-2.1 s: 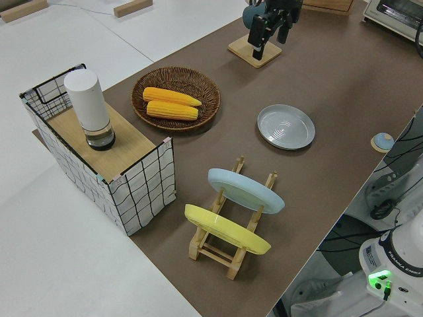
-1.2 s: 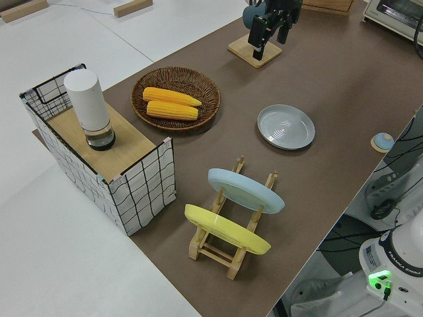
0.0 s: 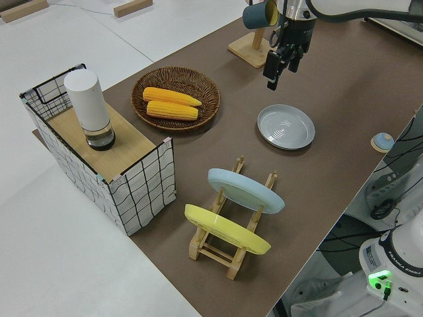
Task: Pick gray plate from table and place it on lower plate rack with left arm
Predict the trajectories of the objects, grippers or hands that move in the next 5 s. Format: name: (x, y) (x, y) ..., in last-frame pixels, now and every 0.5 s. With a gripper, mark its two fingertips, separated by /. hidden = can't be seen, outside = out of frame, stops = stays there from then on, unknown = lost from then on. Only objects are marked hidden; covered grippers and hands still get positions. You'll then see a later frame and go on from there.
gray plate: (286, 127) (286, 127) (286, 127) (286, 127) (286, 127) (287, 128) (287, 127) (286, 119) (291, 100) (298, 82) (300, 79)
black robot gripper: (272, 89)/(292, 71) (267, 113)/(287, 95) (267, 132)/(285, 113) (268, 149)/(284, 130) (268, 154)/(283, 136) (270, 153)/(279, 142) (272, 145)/(275, 141) (272, 132)/(275, 128) (276, 110)/(279, 106) (281, 91)/(284, 88) (283, 87)/(286, 84)

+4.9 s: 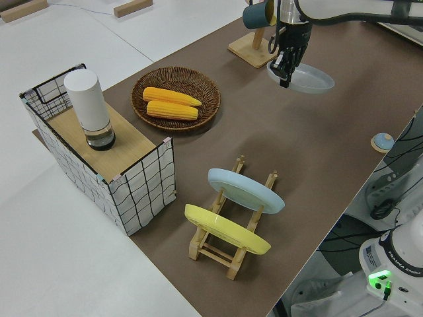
gray plate: (301, 77) (294, 94) (287, 110) (281, 124) (275, 137) (270, 149) (270, 156) (269, 162) (263, 162) stops
black robot gripper: (284, 86)/(287, 83) (279, 94)/(282, 91) (274, 101)/(277, 99) (270, 112)/(273, 110) (267, 123)/(269, 121) (264, 133)/(266, 132) (264, 141)/(266, 140) (263, 146)/(266, 146) (260, 140)/(266, 147) (261, 125)/(271, 130) (265, 100)/(279, 95)

